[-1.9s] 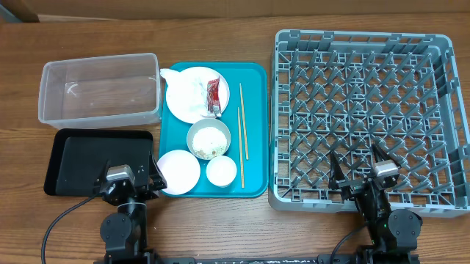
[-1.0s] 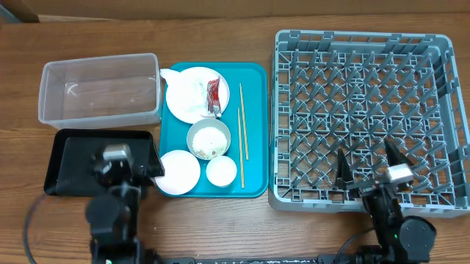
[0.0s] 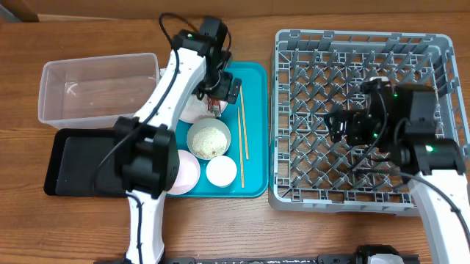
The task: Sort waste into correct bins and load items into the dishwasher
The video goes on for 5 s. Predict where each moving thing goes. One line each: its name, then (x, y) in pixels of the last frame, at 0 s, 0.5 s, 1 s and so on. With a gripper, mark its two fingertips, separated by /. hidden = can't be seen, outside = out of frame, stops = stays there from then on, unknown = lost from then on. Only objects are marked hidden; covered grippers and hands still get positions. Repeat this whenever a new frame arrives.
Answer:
crumpled white napkin: (184, 89) (158, 92) (131, 94) (105, 96) stops
red wrapper: (214, 97) (191, 96) (168, 95) (145, 95) stops
large pale pink plate: (198, 95) (198, 95) (198, 95) (198, 95) (198, 95) (198, 95) (196, 89) (195, 84) stops
grey bowl: (209, 139) (209, 139) (209, 139) (209, 139) (208, 139) (208, 139) (208, 134) (209, 124) (188, 111) (131, 131) (118, 136)
white rice: (209, 142) (209, 142) (209, 142) (209, 142) (209, 142) (209, 142) (210, 137) (210, 127) (188, 116) (126, 139) (115, 160)
robot's left gripper: (201, 92)/(233, 99) (205, 100)/(205, 100) (163, 55)/(164, 55) (114, 91)/(140, 79) (205, 97)/(228, 98) (230, 127)/(241, 128) (220, 127)/(228, 127) (230, 130)/(230, 130) (186, 96)/(186, 96) (141, 123)/(141, 123) (100, 136)/(100, 136)

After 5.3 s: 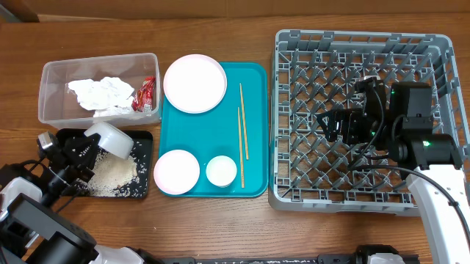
grey bowl: (110, 139) (112, 133) (150, 111) (202, 85) hidden (205, 128) hidden (205, 128) stops
white cup: (221, 171) (221, 171) (221, 171) (221, 171) (221, 171) (222, 170) (225, 168) (246, 122) (248, 105) (246, 128) (244, 154)
wooden chopstick: (241, 147) (241, 147) (241, 147) (241, 147) (241, 147) (241, 147) (241, 147) (241, 147) (241, 147) (232, 148) (222, 149)
robot's left gripper: (100, 135)/(100, 135) (95, 132)/(95, 132) (141, 91)/(141, 91) (223, 113)/(223, 113) (214, 132)/(223, 135) (208, 131)/(226, 138) (214, 165)/(214, 165) (233, 123)/(233, 123) (236, 103)/(236, 103) stops
robot's right gripper: (319, 117)/(351, 114) (319, 117)/(351, 114) (319, 118)/(351, 115) (318, 119)/(351, 116) (318, 119)/(351, 116) (318, 118)/(351, 115) (319, 118)/(351, 115) (302, 114)/(325, 104) (268, 110)/(274, 91) (253, 113)/(256, 98) (264, 104)/(268, 94)

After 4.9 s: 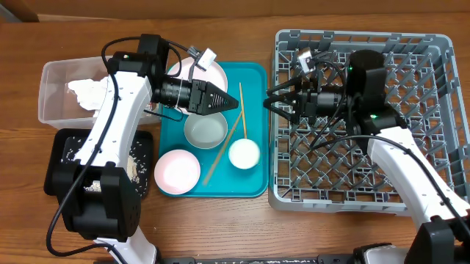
white cup: (244, 154) (245, 156) (249, 143) (253, 117) (246, 89) (246, 90) (243, 89) (264, 93) (293, 107) (318, 146) (326, 166)
wooden chopstick: (244, 121) hidden hidden (253, 117) stops
robot's left gripper: (234, 102)/(238, 103) (234, 128)/(247, 133) (235, 149)/(235, 149) (239, 108)/(239, 108) (234, 90)/(234, 90) (237, 91)/(237, 91) (237, 91)/(238, 91) (237, 90)/(239, 90) (228, 88)/(233, 90) (198, 82)/(208, 83) (196, 82)/(207, 83)
robot's right gripper: (264, 104)/(268, 93) (280, 96)/(294, 94) (305, 91)/(328, 94) (288, 96)/(306, 93) (250, 100)/(260, 84) (252, 101)/(256, 87) (251, 101)/(255, 87) (279, 88)/(285, 82) (299, 116)/(314, 122) (317, 160)/(340, 166) (326, 166)/(350, 172)

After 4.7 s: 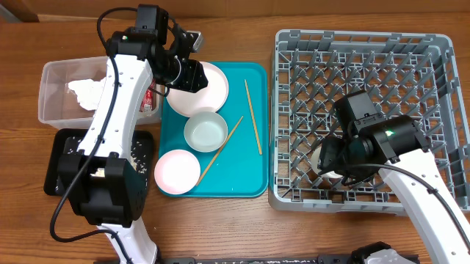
grey bowl: (206, 132) (206, 132) (206, 132) (206, 132) (206, 132) (204, 132) (200, 132) (197, 133) (213, 122) (270, 44) (307, 36)
white cup: (328, 161) (325, 169) (323, 177) (320, 185) stops
robot's left gripper: (196, 82)/(207, 83) (195, 82)/(206, 84) (194, 84)/(206, 86) (191, 86)/(205, 88) (185, 81)/(199, 83) (142, 71)/(167, 67) (138, 71)/(168, 67) stops
robot's right gripper: (323, 162)/(346, 169) (328, 152)/(352, 159) (322, 170)/(347, 176) (307, 172)/(341, 179) (276, 91)/(300, 94) (230, 125)/(247, 125) (224, 124)/(238, 124) (213, 131)/(221, 130) (229, 127)/(229, 127) (311, 34)/(311, 34) (329, 30)/(329, 30)

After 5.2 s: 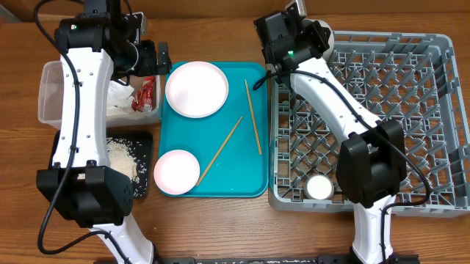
grey bowl: (319, 41) (320, 50) (308, 60) (295, 70) (295, 70) (294, 70) (294, 70) (294, 70) (294, 70) (294, 70) hidden
small pink bowl: (177, 172) (177, 172) (177, 172) (177, 172) (177, 172) (177, 172) (177, 172) (177, 172) (177, 172) (186, 168) (249, 111)
robot's right gripper: (329, 35)/(329, 35) (332, 41)/(332, 41) (309, 62)/(321, 50) (283, 80)/(307, 60) (230, 85)/(259, 75) (200, 141)/(220, 130) (196, 153)/(210, 142) (194, 148)/(208, 137) (187, 159)/(197, 147) (197, 155)/(197, 154) (256, 97)/(256, 97)

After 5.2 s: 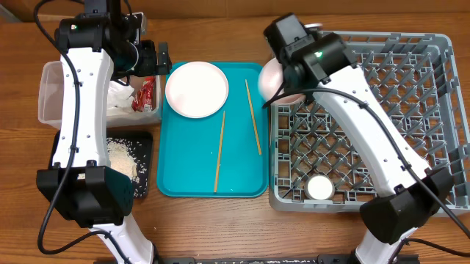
large pale pink plate: (197, 89) (197, 89) (197, 89) (197, 89) (197, 89) (197, 89) (197, 89) (197, 89) (196, 91) (195, 94) (202, 98)
small pink bowl: (282, 81) (334, 83) (324, 92) (326, 98) (312, 102) (301, 117) (296, 131) (292, 132) stops
robot's right gripper: (316, 78)/(316, 78) (349, 101)/(349, 101) (340, 102)/(340, 102) (340, 108)/(340, 108) (330, 111)/(330, 111) (300, 125)/(317, 128) (258, 104)/(285, 103) (233, 64)/(252, 65) (221, 95)/(232, 96) (226, 99)/(227, 99) (238, 93)/(238, 93)

